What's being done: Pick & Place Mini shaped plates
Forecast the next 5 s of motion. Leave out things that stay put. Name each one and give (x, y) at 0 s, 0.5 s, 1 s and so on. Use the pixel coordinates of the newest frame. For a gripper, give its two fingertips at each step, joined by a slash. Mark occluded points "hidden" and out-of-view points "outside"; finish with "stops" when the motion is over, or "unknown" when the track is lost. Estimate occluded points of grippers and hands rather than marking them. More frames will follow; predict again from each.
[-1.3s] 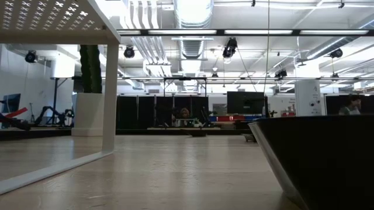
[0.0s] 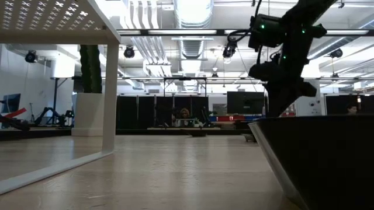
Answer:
small dark shaped plate: (257, 138) (257, 138) (257, 138) (257, 138) (256, 138) (256, 138) hidden (253, 136) (238, 136) (223, 135) (193, 136)
robot's right gripper: (271, 117)/(274, 118) (268, 128)/(270, 129) (268, 133)/(271, 134) (269, 134)/(272, 135) (270, 137)/(273, 139) (264, 134)/(267, 135) (265, 141)/(267, 142) (257, 135)/(257, 135) (245, 125)/(246, 125) (224, 137)/(224, 137) (191, 137)/(191, 137)

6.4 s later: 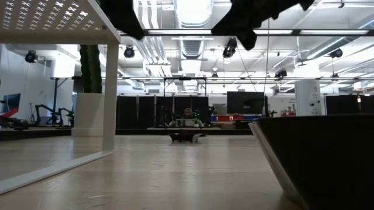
small dark shaped plate: (185, 138) (185, 138) (185, 138) (185, 138) (184, 137) (182, 136) (183, 137) (159, 100) (129, 52) hidden hidden
robot's left gripper: (141, 39)/(143, 37) (164, 81)/(168, 80) (168, 115)/(174, 115) (173, 127)/(178, 127) (172, 132)/(178, 132) (174, 136)/(180, 135) (175, 137)/(176, 137) (168, 109)/(168, 109) (131, 51)/(131, 51) (74, 2)/(74, 2) outside
robot's right gripper: (211, 33)/(211, 33) (228, 20)/(228, 20) (230, 23)/(230, 23) (230, 23)/(230, 23) (230, 23)/(230, 23) (229, 23)/(229, 23) (229, 23)/(229, 23) (229, 22)/(229, 22) (225, 16)/(225, 16) (223, 15)/(223, 15) (221, 11)/(221, 11)

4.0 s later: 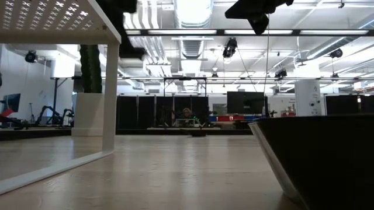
robot's left gripper: (131, 51)/(131, 51) (74, 2)/(74, 2) outside outside outside outside outside outside outside (103, 2)/outside (103, 8)/(103, 4)
robot's right gripper: (225, 16)/(225, 16) (223, 15)/(223, 15) (221, 11)/(221, 11) (221, 10)/(221, 10) (221, 10)/(221, 10) (221, 10)/(221, 10) (221, 10)/(221, 10) (221, 10)/(221, 10) (226, 16)/(226, 16) (277, 48)/(277, 48) (299, 54)/(299, 55)

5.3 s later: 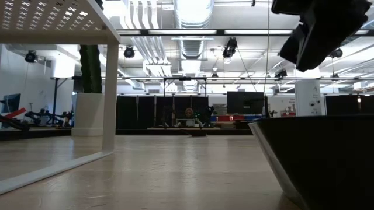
black diamond-shaped plate: (330, 160) (330, 160) (330, 160) (330, 160) (330, 160) (324, 144) (323, 150) (288, 127) (228, 73) (177, 27) (160, 15)
robot's left gripper: (103, 8)/(103, 4) (103, 8)/(103, 4) (104, 7)/(103, 3) (104, 7)/(103, 3) (104, 7)/(103, 3) (104, 7)/(103, 3) (104, 7)/(103, 3) (104, 7)/(103, 3) (105, 5)/(104, 2) outside (133, 2)/(136, 1)
robot's right gripper: (300, 68)/(300, 68) (311, 55)/(311, 55) (302, 48)/(291, 55) (334, 91)/(306, 104) (335, 121)/(312, 128) (333, 132)/(309, 138) (330, 146)/(320, 148) (278, 97)/(278, 97) (216, 28)/(216, 28) (188, 19)/(188, 19) (171, 7)/(171, 7)

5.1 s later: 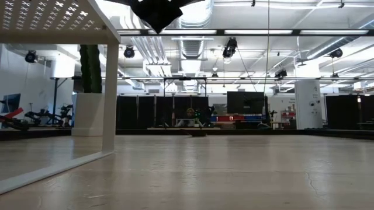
black diamond-shaped plate: (157, 12) (157, 11) (158, 13) (158, 15) (158, 15) (155, 12) (148, 8) hidden hidden hidden hidden
robot's left gripper: (135, 2)/(138, 2) outside outside outside (144, 10)/(147, 11) (146, 9)/(146, 9) (141, 3)/(141, 3) outside outside outside outside
robot's right gripper: (171, 8)/(171, 8) (171, 8)/(171, 8) (171, 9)/(171, 9) (172, 11)/(172, 11) (172, 11)/(172, 11) (171, 11)/(172, 11) outside outside outside outside outside

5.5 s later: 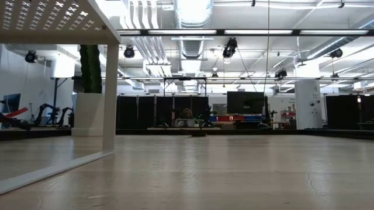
robot's right gripper: outside outside outside outside (238, 9)/(245, 20) (297, 32)/(304, 42) outside outside outside outside outside

